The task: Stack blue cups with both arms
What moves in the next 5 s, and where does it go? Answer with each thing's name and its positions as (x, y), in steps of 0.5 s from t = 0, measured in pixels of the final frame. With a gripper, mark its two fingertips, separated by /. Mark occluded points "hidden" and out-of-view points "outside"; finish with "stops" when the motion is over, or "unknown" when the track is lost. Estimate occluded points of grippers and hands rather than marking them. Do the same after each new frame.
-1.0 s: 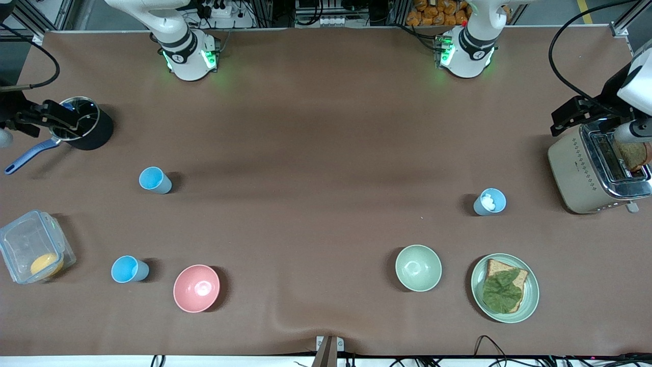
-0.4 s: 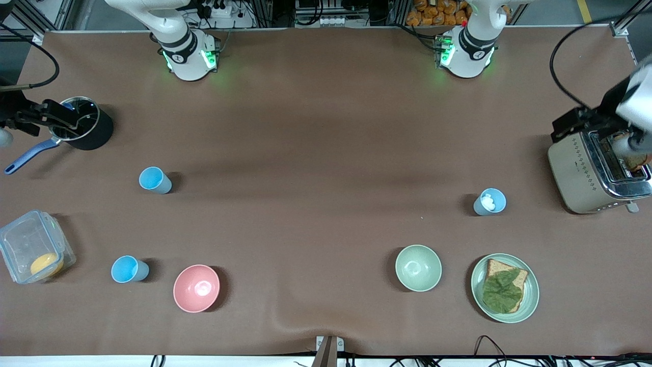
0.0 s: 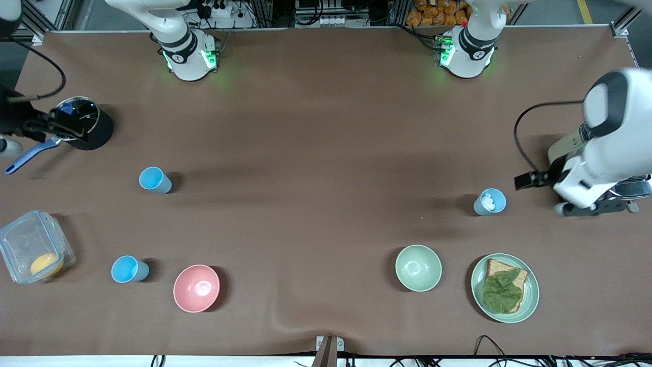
blue cup: (155, 180) (155, 180) (155, 180) (156, 180) (155, 181) (154, 182) (153, 183) (151, 183) (156, 185) (197, 183) (272, 167)
pale blue cup with white contents: (490, 202) (490, 202) (484, 203) (478, 205) (451, 199) (397, 183) (342, 167) (324, 169) stops
robot's left gripper: (518, 186)/(552, 183) (499, 202)/(527, 199) (496, 204)/(511, 202) (497, 206)/(498, 206) (469, 202)/(470, 202) (399, 178)/(400, 177) (346, 160)/(347, 159) (330, 163)/(333, 161) (337, 188)/(359, 176) (430, 210)/(464, 200) (484, 202)/(522, 194)
robot's right gripper: (47, 139)/(86, 138) (86, 172)/(118, 172) (95, 186)/(121, 188) (119, 186)/(146, 186) (127, 180)/(153, 180) (140, 180)/(147, 180) (141, 182)/(142, 182) (137, 181)/(138, 181) (145, 181)/(146, 182) (184, 177)/(185, 178) (273, 161)/(274, 161)

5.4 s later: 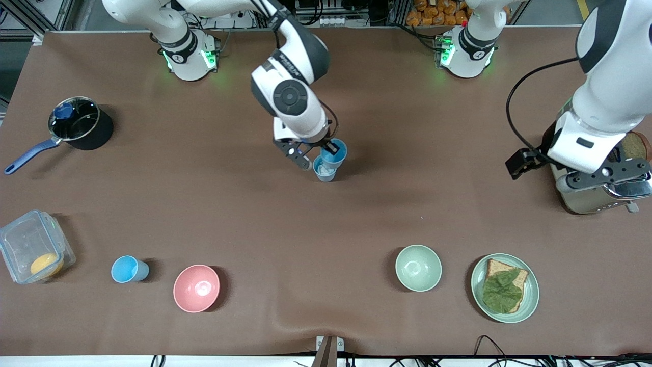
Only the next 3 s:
robot's left gripper: (513, 177)/(554, 168) (533, 163)/(575, 156) (541, 158)/(583, 152) (538, 157)/(580, 151) stops
robot's right gripper: (325, 145)/(326, 146) (323, 147)/(324, 148) (319, 146)/(321, 148) (305, 144)/(322, 159) (218, 167)/(247, 178) (102, 169)/(136, 172) (59, 132)/(99, 132)

